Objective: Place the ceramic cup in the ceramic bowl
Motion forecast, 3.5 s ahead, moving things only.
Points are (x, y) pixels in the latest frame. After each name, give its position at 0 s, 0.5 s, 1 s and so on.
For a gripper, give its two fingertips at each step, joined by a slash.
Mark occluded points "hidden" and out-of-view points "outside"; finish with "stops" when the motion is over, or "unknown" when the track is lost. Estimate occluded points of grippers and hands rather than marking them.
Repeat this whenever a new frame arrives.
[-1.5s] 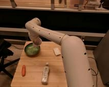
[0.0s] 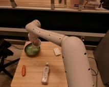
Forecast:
white ceramic cup: (36, 43) (36, 44) (37, 44) (37, 44) (37, 45) (36, 45) (33, 46) (30, 46)
robot's right gripper: (34, 43)/(33, 43) (34, 44)/(34, 43) (34, 44)/(33, 44) (35, 45)/(33, 44) (35, 45)/(33, 44) (38, 46)/(31, 43) (39, 47)/(30, 42) (40, 47)/(30, 42)

